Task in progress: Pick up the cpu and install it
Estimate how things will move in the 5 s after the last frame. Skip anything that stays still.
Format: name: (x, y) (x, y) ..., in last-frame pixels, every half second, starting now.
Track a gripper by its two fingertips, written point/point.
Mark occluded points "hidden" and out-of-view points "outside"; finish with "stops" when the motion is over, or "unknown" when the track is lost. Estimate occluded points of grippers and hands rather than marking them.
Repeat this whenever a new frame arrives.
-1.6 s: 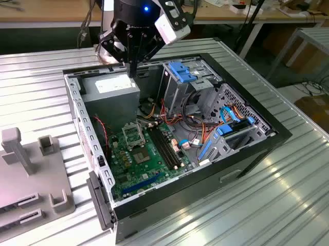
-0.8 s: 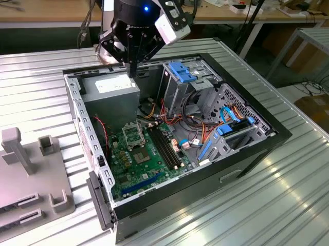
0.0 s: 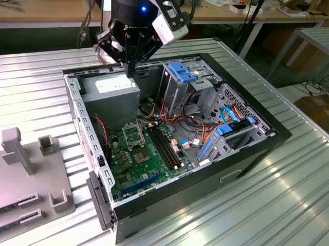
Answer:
gripper: (129, 75)/(129, 75) (127, 75)/(127, 75) (124, 76)/(124, 76) (121, 76)/(121, 76) (119, 77)/(119, 77) (117, 77)/(117, 77) (115, 77)/(115, 77) (113, 77)/(113, 77) (111, 78)/(111, 78) (109, 78)/(109, 78) (107, 78)/(107, 78)

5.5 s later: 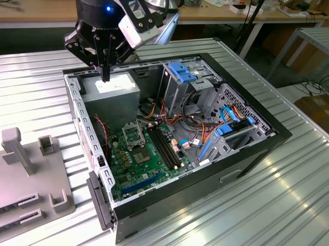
gripper: (105, 79)/(105, 79) (103, 79)/(103, 79) (101, 79)/(100, 79) (97, 80)/(97, 80) (93, 81)/(92, 81) (88, 81)/(88, 81) (83, 82)/(83, 82) (81, 83)/(80, 83) (78, 83)/(78, 83) (76, 83)/(75, 83) (73, 84)/(73, 84)

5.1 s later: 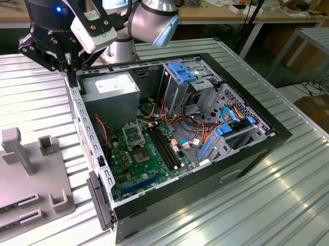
gripper: (73, 84)/(73, 84) (70, 84)/(70, 84) (68, 85)/(67, 85) (65, 85)/(64, 85) (62, 86)/(61, 86) (59, 86)/(59, 86) (55, 87)/(55, 87) (52, 87)/(52, 87) (49, 88)/(48, 88) (45, 88)/(45, 88) (42, 89)/(42, 89)

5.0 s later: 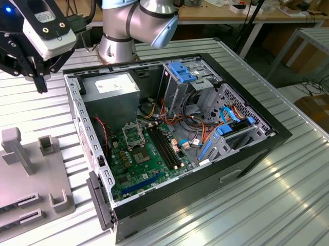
gripper: (42, 89)/(42, 89) (39, 89)/(39, 89) (36, 90)/(35, 90) (33, 90)/(32, 90) (28, 91)/(28, 91) (25, 91)/(24, 91) (20, 92)/(20, 92) (17, 93)/(16, 93) (12, 93)/(12, 93) (8, 94)/(7, 94) (4, 95)/(4, 95)

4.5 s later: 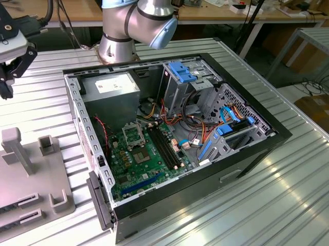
gripper: (8, 94)/(7, 94) (4, 95)/(4, 95) outside outside outside outside outside outside outside outside outside

